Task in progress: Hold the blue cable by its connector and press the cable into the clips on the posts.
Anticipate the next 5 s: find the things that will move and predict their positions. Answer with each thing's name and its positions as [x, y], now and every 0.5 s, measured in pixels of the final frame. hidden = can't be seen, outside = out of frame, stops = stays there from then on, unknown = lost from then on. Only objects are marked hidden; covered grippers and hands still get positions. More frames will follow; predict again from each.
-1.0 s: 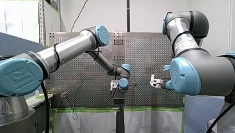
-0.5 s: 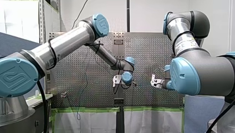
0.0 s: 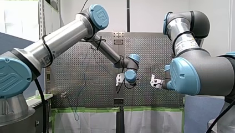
robot's left gripper: [134, 82] [135, 80] [134, 85] [135, 85] [135, 85] [135, 86] [138, 83] [136, 75] [130, 70] [122, 65] [118, 59]
robot's right gripper: [155, 84] [155, 84] [155, 84] [155, 84] [155, 84] [155, 84] [156, 84] [156, 84] [157, 86] [159, 83] [160, 79]

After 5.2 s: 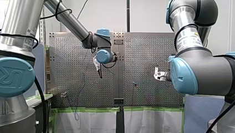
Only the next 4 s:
robot's left gripper: [115, 57] [109, 57] [104, 60] [100, 65] stops
robot's right gripper: [160, 77] [163, 68] [163, 65] stops

